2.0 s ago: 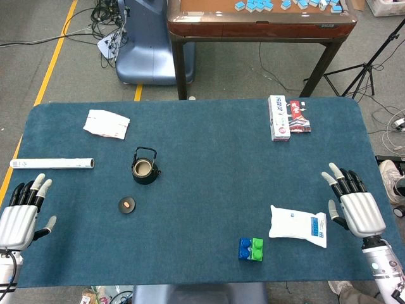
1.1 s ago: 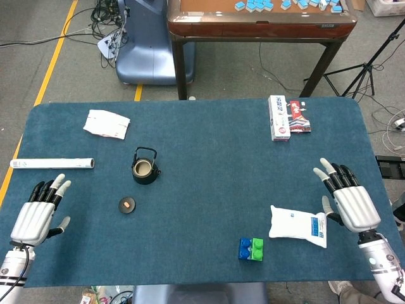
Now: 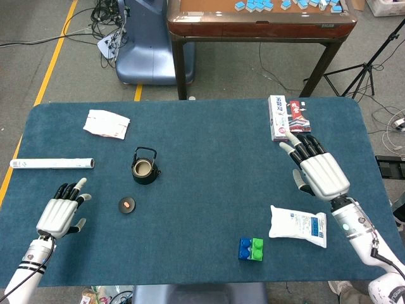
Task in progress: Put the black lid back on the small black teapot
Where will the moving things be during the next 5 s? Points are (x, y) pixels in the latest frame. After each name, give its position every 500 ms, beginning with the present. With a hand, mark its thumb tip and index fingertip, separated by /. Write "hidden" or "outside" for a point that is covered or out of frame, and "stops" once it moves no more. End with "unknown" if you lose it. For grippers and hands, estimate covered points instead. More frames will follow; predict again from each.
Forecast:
left robot hand: (84, 219)/(90, 198) (97, 217)/(104, 196) (112, 217)/(120, 194) (122, 215)/(131, 193) (125, 214)/(134, 193) (125, 215)/(133, 193) (124, 215)/(133, 193) (123, 215)/(132, 194) stops
right robot hand: (295, 170)/(280, 144) (292, 166)/(277, 139) (293, 163)/(278, 137) (295, 160)/(281, 135) (297, 159)/(283, 134) (297, 160)/(283, 135) (296, 161)/(282, 136) stops

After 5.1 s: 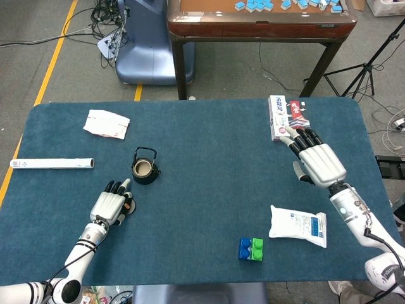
black teapot lid: (127, 206) (127, 206) (124, 203) (125, 196) (134, 189) (145, 182) (151, 175) (151, 169) (148, 164) (143, 164) (140, 164)
left robot hand: (123, 215)/(131, 196) (123, 216)/(131, 197) (120, 213)/(128, 193) (121, 206)/(130, 185) (130, 199)/(139, 178) (140, 192)/(151, 172) (145, 184)/(156, 165) (145, 177)/(156, 159) (143, 173)/(154, 154) (138, 173)/(149, 154) (135, 173)/(146, 154)
right robot hand: (295, 162)/(280, 137) (294, 162)/(279, 137) (292, 162)/(276, 137) (291, 161)/(276, 136) (293, 157)/(278, 132) (295, 152)/(282, 127) (297, 146)/(284, 121) (297, 142)/(285, 117) (295, 140)/(283, 115) (290, 140)/(279, 115) (289, 141)/(277, 116)

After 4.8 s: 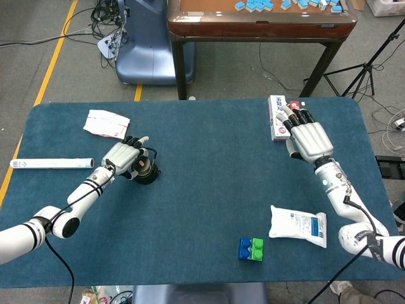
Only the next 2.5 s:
left robot hand: (135, 173)/(147, 154) (134, 174)/(145, 155) (134, 175)/(145, 156) (135, 175)/(146, 156) (130, 178)/(141, 157) (99, 188)/(106, 162)
right robot hand: (289, 141)/(277, 115) (288, 141)/(278, 116) (288, 141)/(277, 115) (288, 141)/(278, 115) (287, 141)/(275, 116) (290, 157)/(277, 131)

